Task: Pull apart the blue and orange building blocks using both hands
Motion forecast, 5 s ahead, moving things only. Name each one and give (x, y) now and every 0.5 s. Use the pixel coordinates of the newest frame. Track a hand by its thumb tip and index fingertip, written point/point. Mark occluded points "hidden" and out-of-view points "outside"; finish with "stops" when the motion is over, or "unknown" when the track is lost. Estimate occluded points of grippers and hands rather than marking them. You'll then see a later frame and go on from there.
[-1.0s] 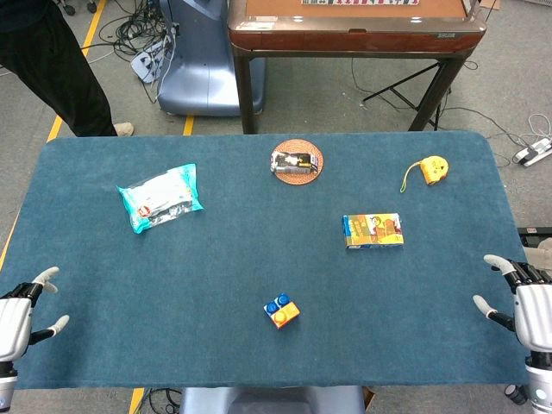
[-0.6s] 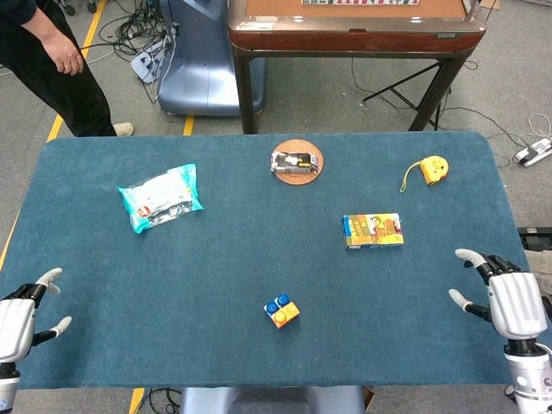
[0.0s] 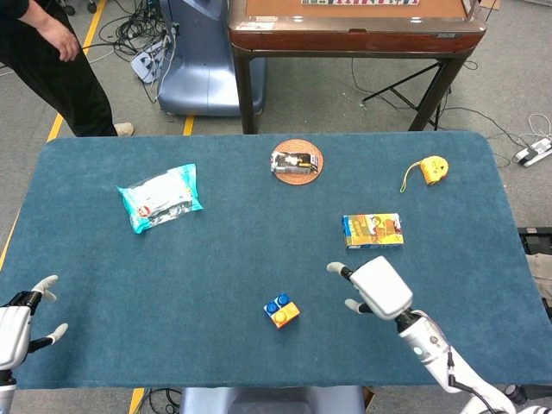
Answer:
blue building block: (280, 310) (280, 310) (280, 310) (280, 310) (280, 310) (280, 309) (284, 289) (283, 265) (268, 254) (250, 250) (233, 249)
orange building block: (285, 315) (285, 315) (285, 315) (285, 315) (285, 315) (285, 314) (290, 295) (292, 272) (279, 260) (261, 254) (243, 253)
left robot hand: (66, 325)/(57, 277) (66, 328)/(57, 280) (68, 328)/(58, 281) (67, 330)/(57, 282) (68, 332)/(58, 285) (71, 333)/(62, 285) (91, 318)/(81, 269) (139, 292)/(130, 240) (183, 281)/(176, 223) (205, 273)/(192, 210) (216, 276)/(202, 210)
right robot hand: (347, 302)/(329, 267) (307, 317)/(285, 286) (295, 325)/(274, 299) (291, 326)/(275, 304) (290, 326)/(278, 307) (287, 324)/(279, 306) (292, 306)/(285, 284) (294, 283)/(290, 261) (281, 271)/(279, 248) (262, 266)/(261, 243) (245, 264)/(244, 241)

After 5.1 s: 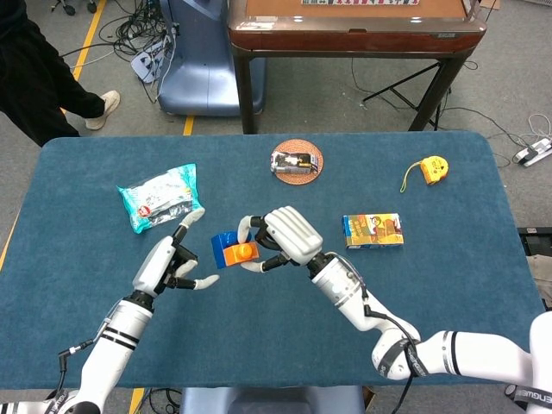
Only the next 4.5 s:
blue building block: (230, 248) (220, 252) (217, 256) (217, 258) (216, 258) (215, 260) (212, 267) (225, 267) (270, 229) (269, 228)
orange building block: (241, 253) (230, 256) (227, 260) (226, 262) (226, 262) (229, 264) (254, 260) (298, 250) (324, 207) (324, 208)
left robot hand: (217, 277)/(204, 210) (220, 274)/(204, 209) (221, 275)/(209, 221) (222, 277)/(216, 239) (222, 277)/(216, 239) (221, 279)/(216, 241) (215, 285)/(210, 250) (214, 291)/(205, 230) (181, 290)/(171, 229) (106, 297)/(95, 245)
right robot hand: (242, 264)/(241, 241) (232, 267)/(231, 244) (228, 271)/(227, 248) (227, 273)/(225, 250) (227, 273)/(226, 250) (230, 274)/(229, 252) (255, 271)/(254, 248) (294, 263)/(283, 223) (326, 264)/(315, 223) (385, 272)/(383, 232)

